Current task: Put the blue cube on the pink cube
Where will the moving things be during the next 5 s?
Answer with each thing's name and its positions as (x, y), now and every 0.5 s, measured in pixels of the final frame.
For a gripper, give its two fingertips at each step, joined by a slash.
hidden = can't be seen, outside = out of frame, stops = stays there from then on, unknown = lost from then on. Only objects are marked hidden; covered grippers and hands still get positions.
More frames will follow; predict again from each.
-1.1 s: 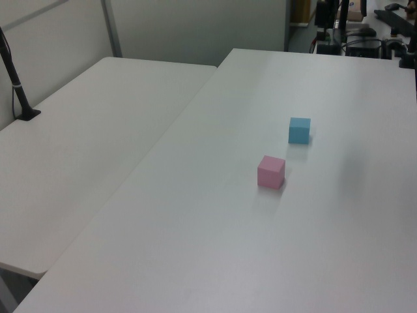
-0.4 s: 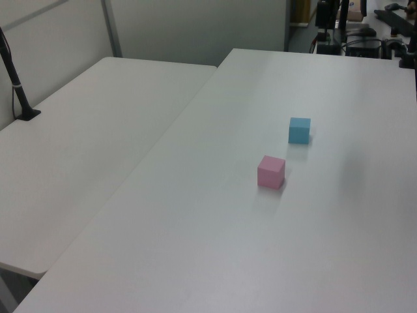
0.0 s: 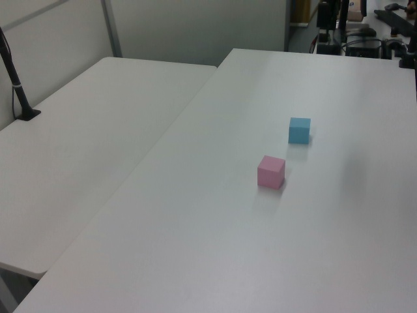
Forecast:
blue cube: (300, 130) (300, 130) (300, 130) (300, 130) (300, 130) (299, 132) (294, 128) (287, 128) (279, 137) (277, 149) (272, 153)
robot gripper: (323, 42)/(329, 29) (331, 47)/(334, 33) (329, 67)/(330, 51) (313, 103)/(313, 86) (305, 123)/(308, 106) (296, 135)/(301, 120) (291, 130)/(297, 118) (283, 128)/(291, 116) (274, 137)/(285, 125) (271, 150)/(283, 136) (261, 155)/(278, 137)

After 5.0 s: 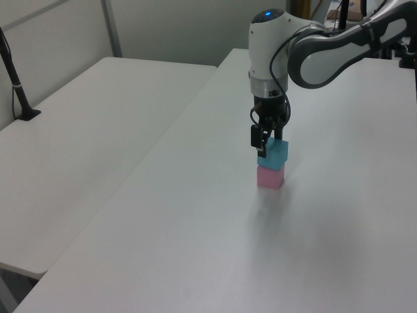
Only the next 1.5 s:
robot gripper: (262, 156)/(278, 139) (260, 130)/(279, 114) (296, 68)/(315, 55) (330, 35)/(343, 24)

